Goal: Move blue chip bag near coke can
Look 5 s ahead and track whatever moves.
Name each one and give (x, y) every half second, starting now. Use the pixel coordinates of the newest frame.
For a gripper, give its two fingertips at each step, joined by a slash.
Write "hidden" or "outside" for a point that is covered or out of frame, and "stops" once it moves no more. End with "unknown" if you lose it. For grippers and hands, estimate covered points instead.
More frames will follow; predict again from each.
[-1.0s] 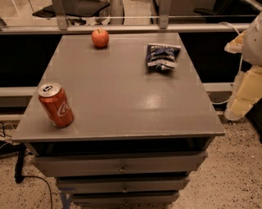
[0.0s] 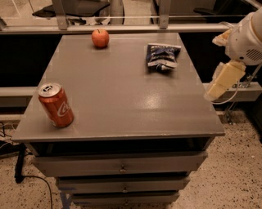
blue chip bag: (163, 57) (163, 57) (163, 57) (161, 57) (160, 57) (157, 57) (150, 61) (142, 64) (124, 72) (106, 85) (96, 93)
robot gripper: (208, 98)/(214, 41) (188, 83)/(201, 36) (167, 74)/(185, 33) (162, 69)/(174, 40) (156, 65)/(164, 47) (151, 61)/(156, 51) (146, 60)/(149, 52) (141, 59)/(143, 52) (126, 66)/(126, 58) (109, 80)/(109, 72) (99, 89)/(99, 81)

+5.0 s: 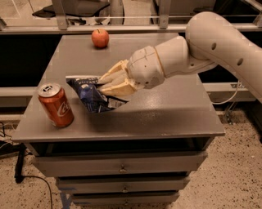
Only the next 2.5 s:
blue chip bag: (96, 93) (99, 96) (102, 99) (104, 101) stops
robot gripper: (99, 89)/(99, 81) (101, 94)/(100, 80) (103, 98)/(101, 80) (108, 105)/(104, 74) (117, 116)/(110, 58) (142, 102)/(137, 52)

